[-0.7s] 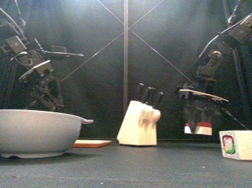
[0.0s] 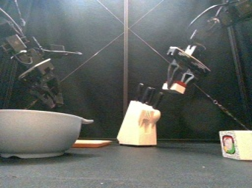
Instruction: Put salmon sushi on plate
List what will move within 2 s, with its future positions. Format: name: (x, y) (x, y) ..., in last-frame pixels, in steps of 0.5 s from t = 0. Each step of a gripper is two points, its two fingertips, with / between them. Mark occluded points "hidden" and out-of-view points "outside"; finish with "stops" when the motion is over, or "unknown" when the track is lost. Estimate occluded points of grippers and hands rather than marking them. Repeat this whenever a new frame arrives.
red and white toy salmon sushi: (174, 87) (142, 76) (118, 79) (104, 100) (91, 122)
left gripper: (53, 108)/(61, 106) (54, 97)/(59, 90) (54, 91)/(56, 80) (53, 89)/(54, 77) (53, 87)/(51, 74)
right gripper: (169, 89)/(181, 87) (136, 75)/(148, 78) (111, 76)/(123, 81) (98, 98)/(109, 102) (85, 119)/(95, 123)

